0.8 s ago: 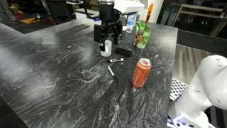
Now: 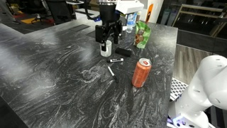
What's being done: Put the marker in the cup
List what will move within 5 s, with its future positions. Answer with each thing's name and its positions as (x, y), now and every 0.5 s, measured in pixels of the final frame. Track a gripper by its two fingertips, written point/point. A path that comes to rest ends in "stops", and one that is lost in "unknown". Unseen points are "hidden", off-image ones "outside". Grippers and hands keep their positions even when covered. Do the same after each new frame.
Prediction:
thick black and white marker: (115, 60) (115, 60) (115, 60) (115, 60) (115, 60) (115, 60) (115, 60) (115, 60) (115, 60) (115, 60) (111, 54)
black robot gripper: (104, 51)/(116, 44) (110, 52)/(117, 44) (117, 53)/(118, 45) (123, 55)/(121, 47) (121, 60)/(120, 52) (116, 62)/(116, 54) (113, 63)/(113, 55) (111, 65)/(111, 56) (111, 66)/(111, 58) (111, 64)/(111, 59) (107, 56)/(107, 52)

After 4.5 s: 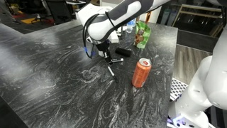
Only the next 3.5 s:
thick black and white marker: (115, 60) (111, 53) (107, 46) (104, 39) (99, 28) (101, 30) (104, 37) (104, 43)
black robot gripper: (111, 64)/(111, 59) (106, 56)/(107, 51) (102, 47)/(103, 44) (98, 38)/(99, 35) (94, 24)/(93, 21) (97, 25)/(96, 21) (100, 33)/(99, 29) (101, 39)/(100, 35)

